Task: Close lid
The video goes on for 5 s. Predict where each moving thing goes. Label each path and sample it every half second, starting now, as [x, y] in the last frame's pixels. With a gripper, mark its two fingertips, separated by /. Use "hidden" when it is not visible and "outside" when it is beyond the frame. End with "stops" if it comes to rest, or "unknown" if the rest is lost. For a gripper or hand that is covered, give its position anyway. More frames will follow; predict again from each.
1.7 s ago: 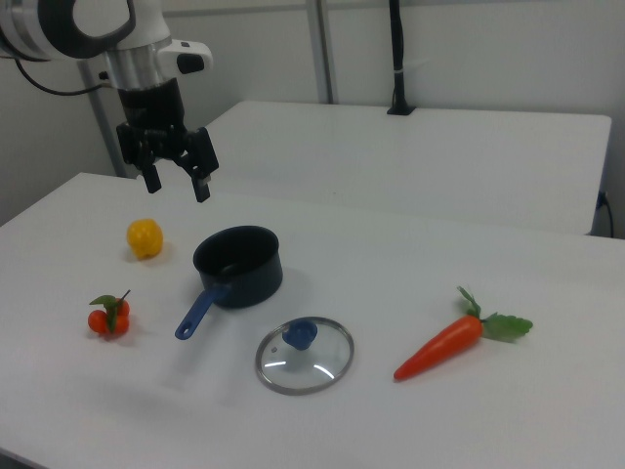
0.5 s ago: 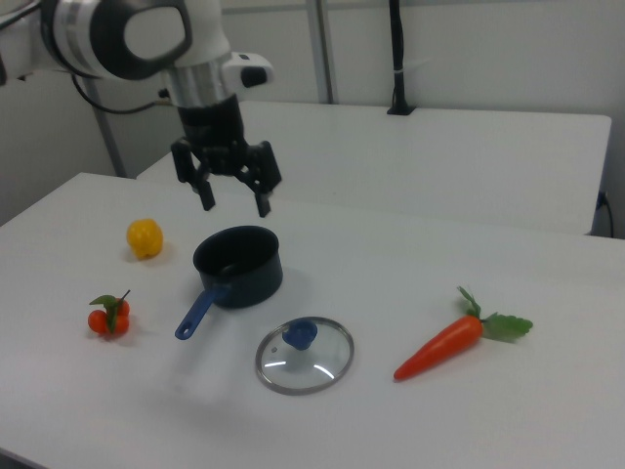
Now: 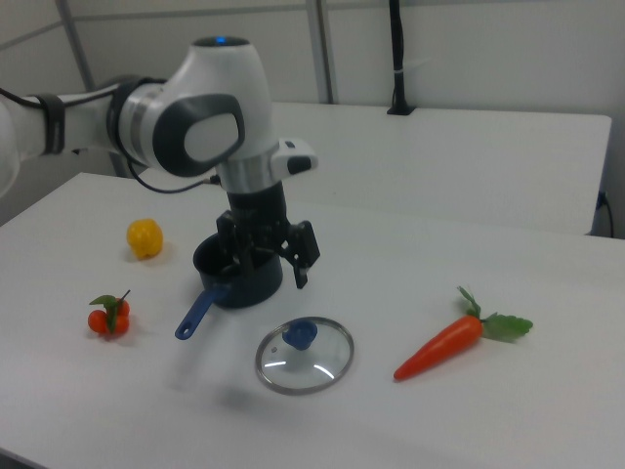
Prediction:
glass lid with blue knob: [305, 355] [305, 355] [305, 355] [305, 355] [307, 355] [301, 340] [285, 301] [270, 262] [256, 241] [246, 241] [236, 241]
gripper: [299, 280]/[250, 271] [319, 324]/[273, 314] [325, 335]/[280, 326] [322, 340]/[280, 332] [323, 339]/[283, 331] [318, 340]/[287, 334] [318, 333]/[290, 326] [307, 262]/[280, 256] [245, 218]/[218, 216] [241, 218]/[215, 217] [243, 226]/[217, 225]

